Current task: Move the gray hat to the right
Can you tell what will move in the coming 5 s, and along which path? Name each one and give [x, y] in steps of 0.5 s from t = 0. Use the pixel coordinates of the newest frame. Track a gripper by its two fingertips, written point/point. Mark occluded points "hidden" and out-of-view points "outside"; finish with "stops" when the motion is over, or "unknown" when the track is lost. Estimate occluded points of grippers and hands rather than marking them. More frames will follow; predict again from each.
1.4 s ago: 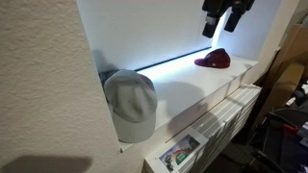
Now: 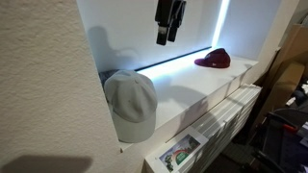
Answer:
gray baseball cap: [132, 105] [132, 105] [132, 105] [132, 105] [132, 105] [132, 105] [132, 105] [132, 105] [132, 103] [133, 93] [144, 51]
black robot gripper: [161, 44]/[171, 41] [148, 47]/[163, 45] [135, 50]/[154, 49] [126, 53]/[148, 53] [135, 72]/[156, 69] [126, 73]/[148, 75] [127, 75]/[145, 76] [128, 76]/[142, 77] [131, 74]/[139, 75] [134, 73]/[136, 74] outside

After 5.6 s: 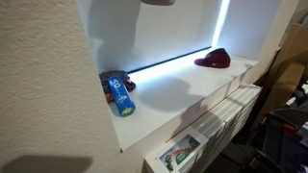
gray baseball cap: [158, 0] [182, 1] [204, 17] [208, 35] [209, 53] [220, 44] [183, 48] [201, 36] [215, 26] [195, 34] [196, 34]
black robot gripper: outside outside outside outside [215, 31]/[216, 32] [215, 23]/[217, 24] [188, 18]/[190, 19] [201, 10]/[202, 11] [210, 4]/[212, 5] [197, 13]/[199, 13] [196, 13]/[198, 14]

